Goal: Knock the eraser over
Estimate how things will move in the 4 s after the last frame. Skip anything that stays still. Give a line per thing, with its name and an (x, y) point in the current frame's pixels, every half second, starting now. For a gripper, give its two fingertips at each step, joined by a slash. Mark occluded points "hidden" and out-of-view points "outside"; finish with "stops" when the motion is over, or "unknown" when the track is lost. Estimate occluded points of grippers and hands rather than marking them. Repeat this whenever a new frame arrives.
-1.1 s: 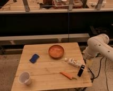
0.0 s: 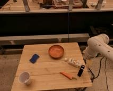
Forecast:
black eraser: (81, 71) (81, 71) (81, 71) (81, 71) (81, 71) (81, 71) (81, 71) (81, 70) (78, 69)
robot's right gripper: (87, 65)/(84, 52) (87, 68)/(84, 55) (88, 70)/(84, 55) (88, 72)/(84, 57) (88, 73)/(83, 58) (86, 73)/(82, 59) (86, 74)/(82, 59) (85, 74)/(81, 60) (83, 74)/(79, 59)

